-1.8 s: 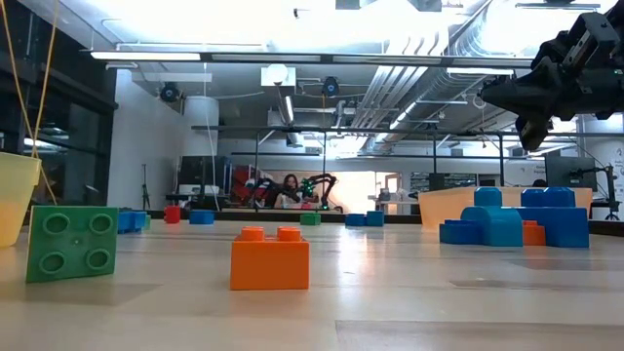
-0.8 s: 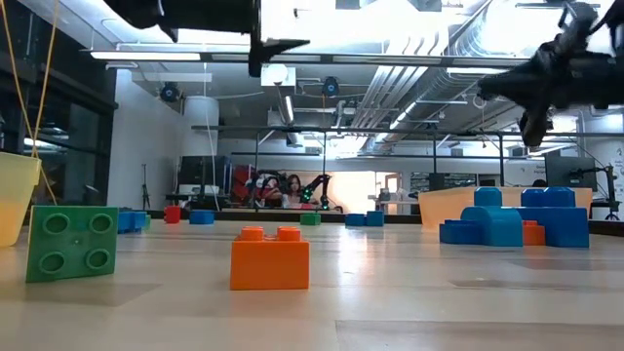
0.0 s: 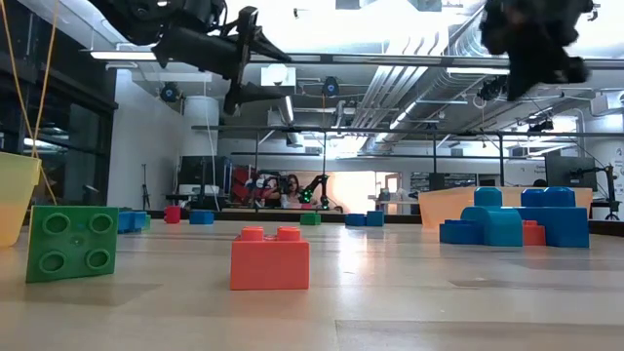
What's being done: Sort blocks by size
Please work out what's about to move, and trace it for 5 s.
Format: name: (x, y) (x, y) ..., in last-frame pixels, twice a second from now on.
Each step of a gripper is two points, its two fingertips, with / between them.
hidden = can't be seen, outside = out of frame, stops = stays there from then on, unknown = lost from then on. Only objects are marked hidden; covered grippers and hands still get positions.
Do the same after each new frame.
large blue block: (552, 219) (552, 219) (552, 219) (557, 211) (477, 160) (338, 86) (204, 55) (62, 36) hidden hidden hidden
robot's left gripper: (283, 97)/(292, 65) (276, 109)/(287, 78) (276, 110)/(287, 79) (276, 110)/(287, 78) (276, 110)/(287, 78) (282, 70)/(281, 27) outside outside outside outside outside
robot's right gripper: (510, 104)/(511, 105) (520, 162)/(548, 168) (518, 205)/(553, 204) (527, 224)/(550, 221) (474, 105)/(489, 109) (320, 41)/(325, 58) (197, 46)/(204, 68) outside/(38, 22) outside (146, 77)/(180, 104) (392, 163)/(408, 164)

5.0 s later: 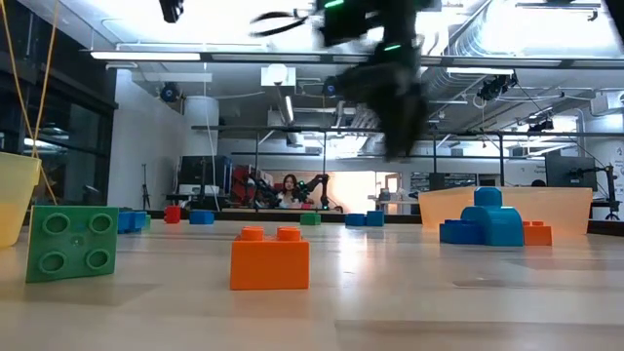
rounded teal block: (491, 220) (491, 220) (491, 220) (487, 195) (360, 94) (137, 35) hidden hidden hidden hidden hidden
robot's left gripper: outside (251, 58)/(258, 20) (255, 87)/(266, 49) (271, 34)/outside outside outside outside outside outside (263, 10)/outside (271, 29)/outside
robot's right gripper: (392, 163)/(408, 164) (463, 165)/(517, 180) (465, 207)/(507, 211) (477, 207)/(495, 209) (353, 61)/(364, 71) (159, 24)/(169, 48) outside (99, 51)/(123, 93) (395, 152)/(399, 168) outside outside

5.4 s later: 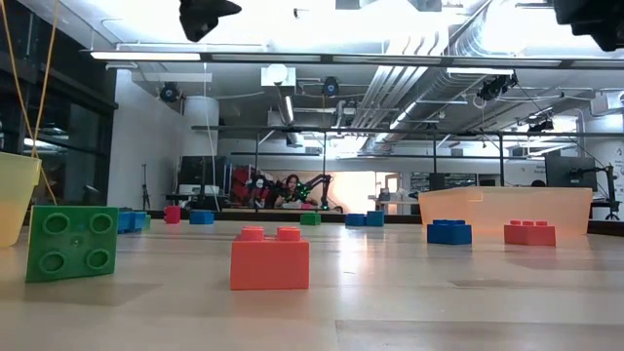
large blue block: hidden hidden hidden (457, 93) (125, 25) (14, 39) (36, 168) (49, 246) (49, 246) (49, 246) (77, 244)
green square block: (72, 244) (72, 244) (72, 244) (72, 244) (72, 244) (85, 245) (150, 250) (188, 253) stops
robot's left gripper: (238, 13)/outside (217, 4)/outside outside outside outside outside outside outside outside outside outside
robot's right gripper: outside outside outside (360, 81)/(388, 99) (109, 10)/(127, 41) outside outside/(42, 13) (94, 46)/(195, 122) (11, 140)/(152, 208) outside/(123, 220) (20, 252)/(161, 289)

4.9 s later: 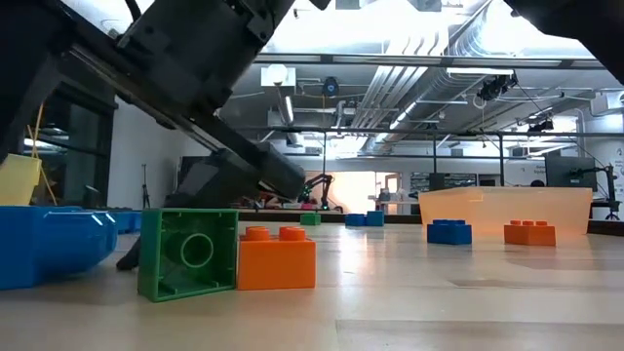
large blue block: (49, 246) (190, 239) (331, 232) (331, 232) (331, 232) (315, 232) (295, 231) (275, 230) (288, 228) (309, 225) (298, 220)
robot's right gripper: outside/(133, 288) (239, 259)/(285, 257) (318, 197)/(345, 191) (311, 133)/(349, 136) (307, 201)/(355, 197) (269, 222)/(325, 225) (193, 150)/(256, 173) (220, 201)/(280, 213) (272, 231)/(324, 229) (302, 235)/(332, 231) (244, 146)/(262, 150)

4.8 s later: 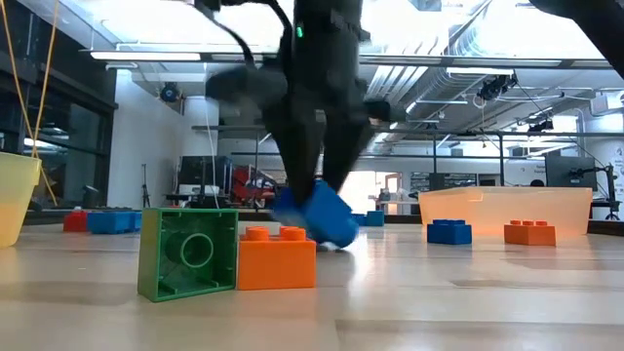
large blue block: (315, 214) (273, 229) (273, 229) (273, 229) (273, 229) (265, 230) (253, 230) stops
robot's right gripper: (302, 211)/(327, 209) (134, 77)/(138, 80) (232, 134)/(265, 149) (222, 139)/(262, 158) (244, 211)/(272, 213) (249, 254)/(277, 247) (211, 175)/(249, 201) (164, 143)/(213, 178) (199, 171)/(252, 189) (222, 221)/(272, 222) (209, 249)/(259, 240)

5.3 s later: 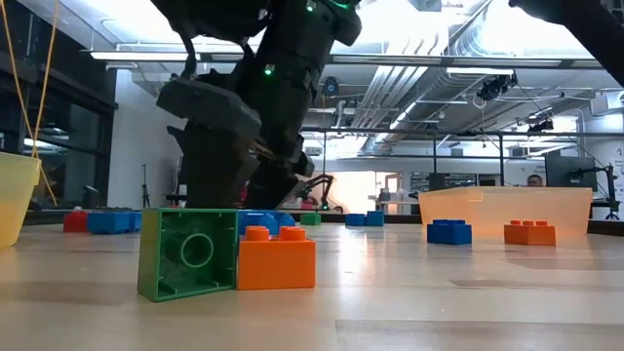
large blue block: (251, 230) (261, 229) (135, 68) (18, 51) (2, 51) hidden hidden hidden hidden hidden hidden
robot's right gripper: (192, 247)/(242, 242) (226, 254)/(262, 248) (79, 52)/(135, 97) outside/(12, 61) outside outside outside outside/(23, 89) (231, 155)/(254, 170) outside/(600, 132) outside

